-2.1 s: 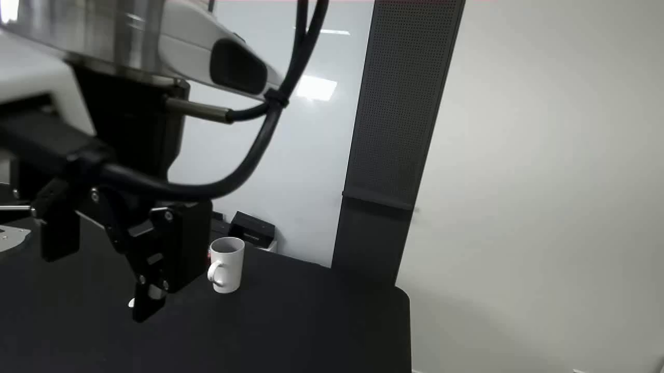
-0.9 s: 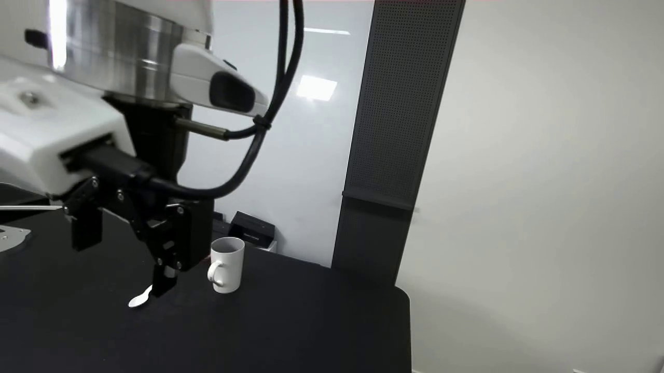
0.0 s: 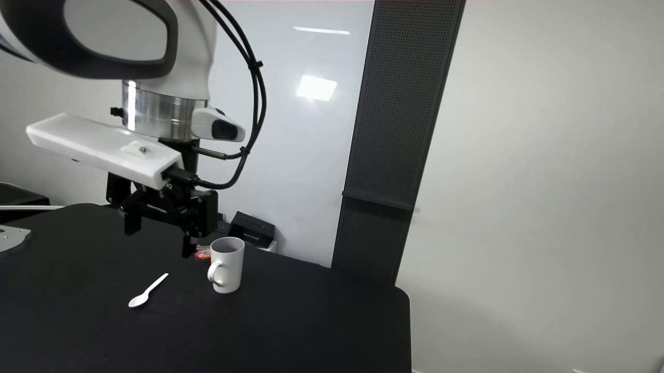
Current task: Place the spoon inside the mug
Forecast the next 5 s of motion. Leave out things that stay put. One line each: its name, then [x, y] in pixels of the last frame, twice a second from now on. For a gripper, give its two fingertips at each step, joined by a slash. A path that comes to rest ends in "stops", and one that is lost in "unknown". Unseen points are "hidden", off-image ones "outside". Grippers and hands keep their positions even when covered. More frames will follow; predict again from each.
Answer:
gripper: [188, 253]/[136, 233] [194, 241]/[147, 226] [183, 237]/[139, 224] [170, 235]/[127, 224] [161, 237]/[119, 227] [161, 237]/[119, 227] [163, 236]/[121, 227] [173, 230]/[132, 224] [177, 229]/[139, 224] [183, 234]/[147, 230] [186, 247]/[152, 243]

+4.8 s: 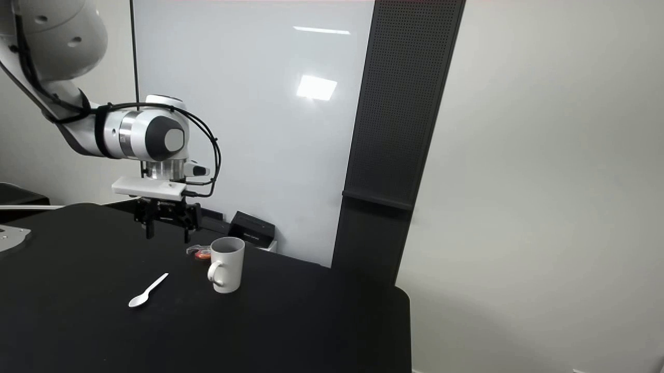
white plastic spoon: [147, 292] [147, 292] [147, 292] [147, 292] [147, 292] [147, 292] [147, 292] [147, 292] [150, 292] [157, 284] [166, 258]
gripper: [186, 241]/[152, 237] [183, 252]/[149, 248] [177, 262]/[144, 257] [175, 268]/[143, 262] [174, 272]/[143, 265] [174, 274]/[144, 267] [174, 278]/[143, 271] [172, 281]/[149, 276] [170, 279]/[163, 277] [179, 275]/[175, 274] [175, 253]/[171, 252]

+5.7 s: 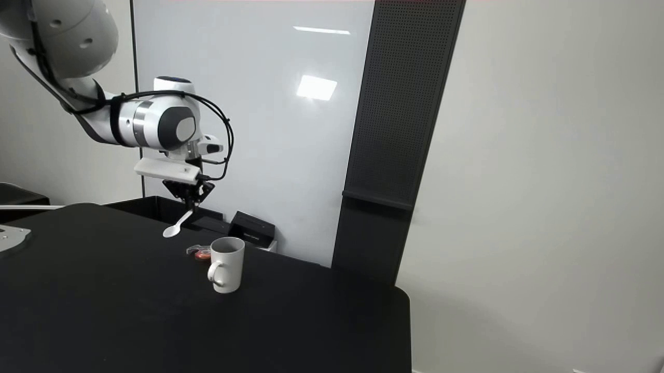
white plastic spoon: [177, 225] [202, 216] [221, 212] [227, 215] [227, 222] [227, 229] [228, 232] [230, 235] [230, 244] [228, 253] [230, 256]
gripper: [195, 212]/[190, 211] [217, 196]/[212, 195] [234, 190]/[230, 190] [243, 192]/[239, 191] [240, 202]/[235, 201] [241, 206]/[237, 205] [244, 208]/[240, 207] [246, 212]/[242, 211] [244, 222]/[240, 221] [247, 228]/[234, 224] [251, 220]/[225, 213]

